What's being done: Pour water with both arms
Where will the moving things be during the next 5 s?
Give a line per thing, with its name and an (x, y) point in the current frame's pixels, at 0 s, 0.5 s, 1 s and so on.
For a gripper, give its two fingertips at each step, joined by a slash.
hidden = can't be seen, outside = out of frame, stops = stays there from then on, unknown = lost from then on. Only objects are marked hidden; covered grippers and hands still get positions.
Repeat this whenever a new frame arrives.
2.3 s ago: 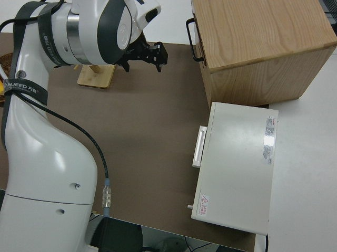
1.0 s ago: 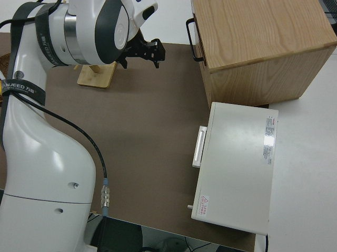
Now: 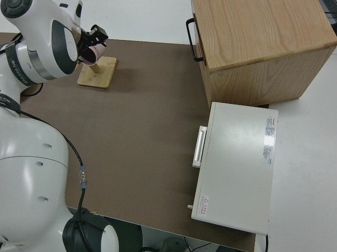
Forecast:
robot's right gripper: (104, 45)/(83, 59) (98, 40)/(81, 57) (99, 42)/(86, 60) (97, 45)/(87, 63) (99, 48)/(91, 62) (101, 48)/(95, 59) (100, 48)/(95, 58) (98, 47)/(94, 56) (98, 48)/(95, 54) (96, 47)/(93, 53) (96, 48)/(94, 52)

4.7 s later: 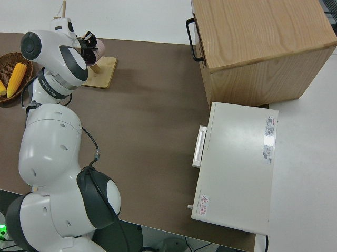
robot's right gripper: (96, 47)/(93, 53) (96, 48)/(94, 51) (96, 48)/(94, 51) (97, 47)/(96, 49) (97, 47)/(96, 48) (97, 47)/(96, 48) (96, 47)/(96, 48) (96, 47)/(96, 48) (96, 46)/(95, 47) (96, 47)/(95, 48) (99, 46)/(98, 47)

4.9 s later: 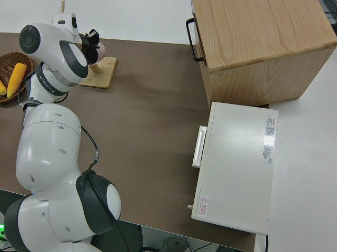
pink mug: (93, 52) (102, 53) (108, 58) (109, 69) (111, 81) (100, 90) (74, 97) (54, 101) (42, 100) (36, 101) (36, 106)
robot's right gripper: (98, 46)/(97, 47) (105, 46)/(104, 47) (116, 45)/(115, 46) (132, 49)/(131, 50) (129, 75)/(128, 76) (105, 91)/(103, 91) (78, 100)/(77, 100) (59, 107)/(58, 107) (47, 107)/(46, 107) (40, 109)/(39, 108) (38, 112)/(37, 112)

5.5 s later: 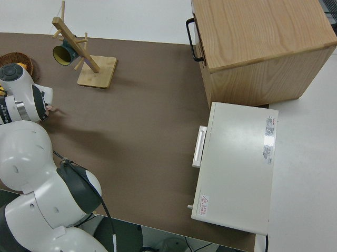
robot's left gripper: outside outside outside outside outside outside (0, 118)/outside (7, 124)/outside (13, 129)/(4, 125) (13, 131)/(4, 127) (14, 133)/(5, 129)
robot's right gripper: (40, 117)/(39, 116) (40, 116)/(39, 115) (41, 115)/(36, 111) (46, 119)/(31, 106) (49, 114)/(33, 102) (74, 99)/(54, 94) (116, 84)/(93, 86) (153, 81)/(128, 84) (162, 84)/(135, 85) (166, 83)/(137, 84) (168, 79)/(139, 80)

